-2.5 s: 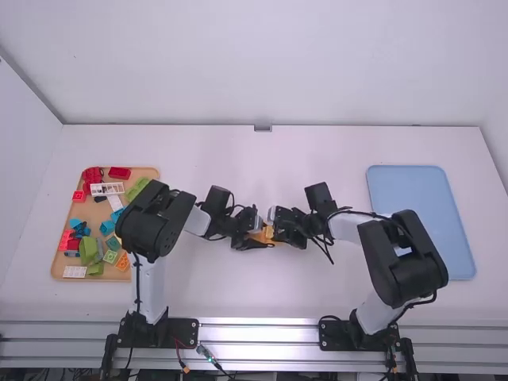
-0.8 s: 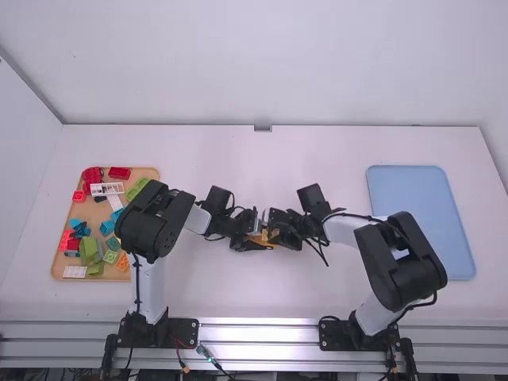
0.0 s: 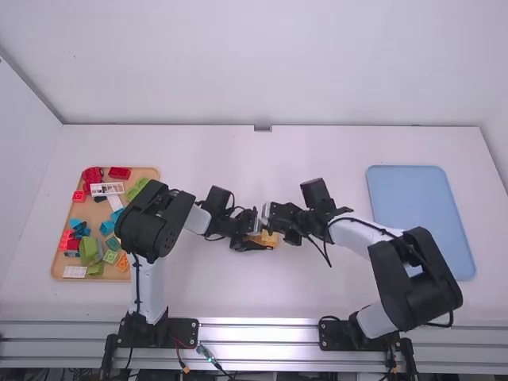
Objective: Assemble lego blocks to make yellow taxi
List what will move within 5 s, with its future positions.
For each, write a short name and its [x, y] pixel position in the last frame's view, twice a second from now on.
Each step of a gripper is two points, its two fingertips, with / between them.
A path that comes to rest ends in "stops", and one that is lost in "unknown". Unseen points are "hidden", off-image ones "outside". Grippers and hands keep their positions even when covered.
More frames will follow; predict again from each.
robot's left gripper: [267, 231]/[265, 248] [267, 231]/[265, 248] [266, 228]/[265, 246] [267, 226]/[266, 243] [268, 214]/[267, 242] [254, 211]/[257, 235] [200, 179]/[224, 185] [116, 220]/[143, 200] [122, 230]/[132, 220] [115, 236]/[130, 222] [115, 244]/[133, 226]
robot's right gripper: [266, 228]/[266, 228] [267, 234]/[267, 234] [264, 231]/[264, 231] [268, 221]/[275, 192] [280, 221]/[293, 195] [280, 220]/[294, 194] [279, 217]/[293, 190] [278, 213]/[293, 186] stops

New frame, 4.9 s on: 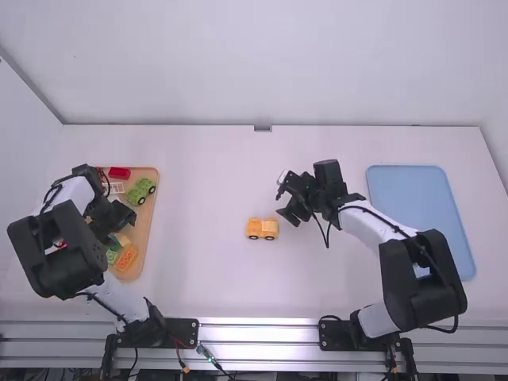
yellow lego block: [122, 240] [122, 240] [122, 240] [122, 240] [123, 239] [124, 239] [125, 239] [124, 226] hidden hidden hidden
robot's left gripper: [115, 242]/[132, 226] [117, 243]/[133, 228] [120, 246]/[135, 231] [122, 244]/[134, 232] [124, 245]/[134, 235] [126, 243]/[132, 237] [127, 242]/[131, 238] [127, 235]/[132, 230] [141, 181]/[147, 179] [207, 171]/[213, 174] [238, 184]/[241, 189]
robot's right gripper: [277, 210]/[292, 183] [277, 210]/[292, 184] [277, 210]/[292, 184] [277, 210]/[292, 184] [277, 210]/[292, 184] [277, 210]/[292, 184] [277, 210]/[293, 184] [275, 205]/[292, 180] [263, 192]/[283, 173] [253, 181]/[269, 164] [252, 184]/[262, 172]

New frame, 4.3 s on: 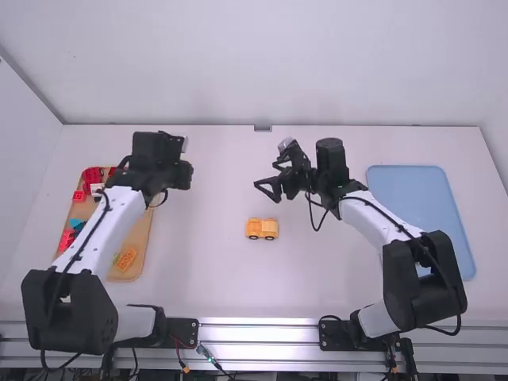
robot's left gripper: [185, 169]/[192, 170] [227, 176]/[232, 181] [243, 188]/[246, 194] [241, 184]/[244, 190] [247, 185]/[250, 191] [247, 184]/[250, 190] [249, 182]/[252, 188] [242, 171]/[259, 196] [237, 176]/[254, 201] [235, 179]/[243, 203] [242, 183]/[243, 210]
robot's right gripper: [255, 183]/[272, 164] [251, 182]/[263, 168] [251, 189]/[259, 180] [247, 189]/[255, 180] [246, 186]/[253, 180] [245, 185]/[252, 180] [247, 182]/[252, 179] [246, 184]/[250, 181] [256, 185]/[260, 182] [255, 189]/[257, 184] [248, 200]/[248, 192]

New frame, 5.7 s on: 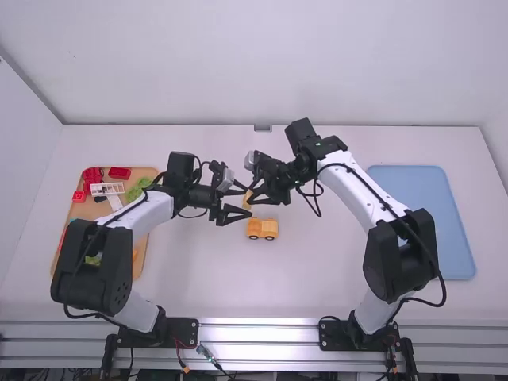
yellow lego block: [248, 199] [249, 199] [249, 198] [249, 191] [252, 171] [252, 167] [252, 162] [252, 158] [250, 157] [254, 160] [278, 190]
robot's left gripper: [251, 191]/[251, 214] [249, 193]/[250, 209] [249, 198]/[250, 204] [250, 192]/[250, 199] [252, 168]/[253, 176] [252, 165]/[253, 172] [252, 162]/[253, 169] [251, 158]/[253, 165] [251, 158]/[252, 166] [249, 151]/[254, 178] [228, 161]/[243, 178]
robot's right gripper: [249, 201]/[249, 192] [250, 201]/[250, 193] [250, 200]/[250, 192] [246, 201]/[246, 180] [259, 178]/[257, 161] [254, 169]/[252, 152] [253, 168]/[252, 152] [253, 166]/[252, 151] [249, 162]/[248, 153] [248, 161]/[248, 153] [275, 187]/[282, 183]

